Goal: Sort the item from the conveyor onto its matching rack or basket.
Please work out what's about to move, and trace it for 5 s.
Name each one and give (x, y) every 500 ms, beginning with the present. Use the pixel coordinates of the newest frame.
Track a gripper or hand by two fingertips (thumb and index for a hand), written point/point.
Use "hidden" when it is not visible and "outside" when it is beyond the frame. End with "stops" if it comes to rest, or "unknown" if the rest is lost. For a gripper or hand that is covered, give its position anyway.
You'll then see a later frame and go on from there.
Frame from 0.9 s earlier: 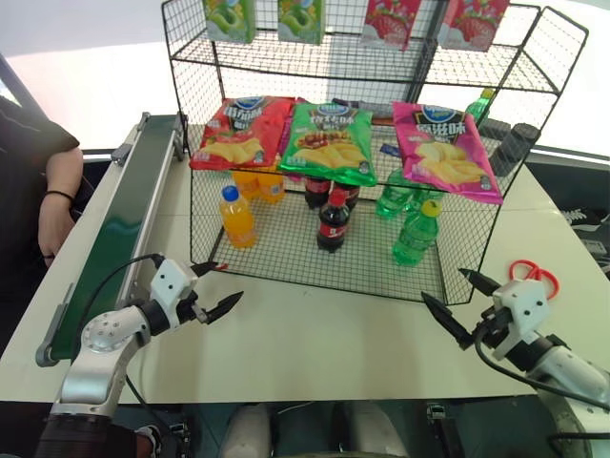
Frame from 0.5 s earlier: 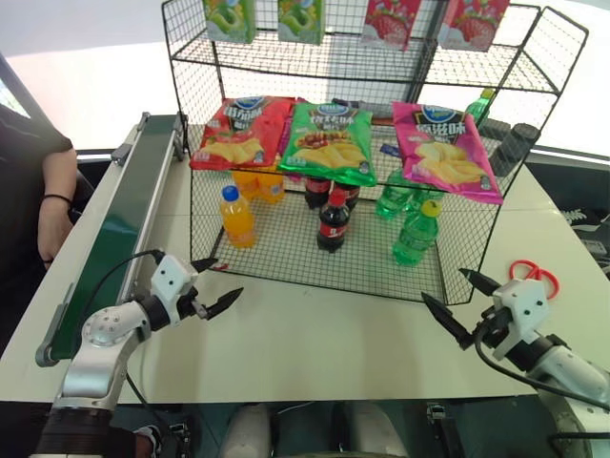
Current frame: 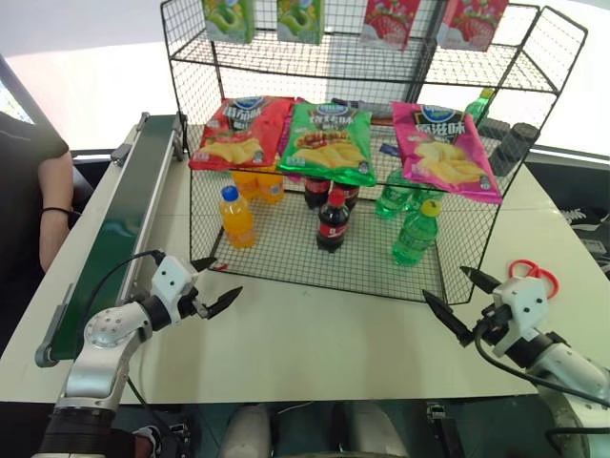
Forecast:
green soda bottle with yellow cap: (417, 234) (417, 234) (417, 234) (415, 234) (377, 246) (158, 132) (130, 92) (145, 98) (139, 116) (126, 138) (114, 166)
left gripper: (217, 258)/(243, 286) (218, 257)/(244, 285) (219, 258)/(246, 286) (223, 254)/(249, 281) (225, 252)/(251, 279) (224, 253)/(251, 280) (188, 239)/(220, 258) (112, 241)/(157, 244) (86, 242)/(135, 239) (80, 239)/(129, 233) (80, 242)/(125, 235)
right gripper: (421, 289)/(459, 266) (421, 287)/(459, 264) (418, 288)/(455, 264) (416, 286)/(453, 262) (414, 285)/(451, 261) (409, 281)/(445, 258) (402, 276)/(437, 251) (336, 297)/(362, 261) (306, 313)/(327, 271) (299, 321)/(318, 277) (296, 319)/(315, 274)
human hand: (61, 269)/(51, 284) (24, 197)/(15, 204) (198, 219)/(217, 212) (360, 222)/(379, 207) (361, 238)/(382, 225) (101, 98)/(115, 77) (103, 66)/(114, 58) (120, 75)/(140, 70) (83, 127)/(103, 113) outside outside

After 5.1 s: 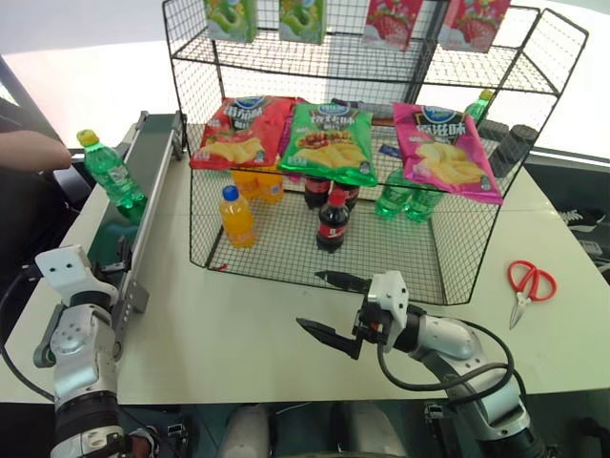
green soda bottle with yellow cap: (112, 172) (96, 202) (80, 239) (117, 212) (240, 258) (303, 271) (331, 265) (364, 250) (409, 239) (415, 234) (415, 236)
left gripper: (80, 242)/(124, 236) (80, 242)/(124, 235) (74, 244)/(114, 232) (120, 220)/(166, 215) (238, 256)/(273, 279) (314, 274)/(324, 305) (326, 270)/(334, 306) (313, 263)/(326, 303) stops
right gripper: (295, 319)/(315, 274) (295, 317)/(315, 272) (295, 316)/(314, 271) (301, 303)/(320, 259) (300, 291)/(319, 250) (299, 293)/(318, 252) (310, 281)/(332, 252) (344, 258)/(371, 239) (390, 237)/(422, 231) (397, 229)/(431, 225) (401, 233)/(443, 232)

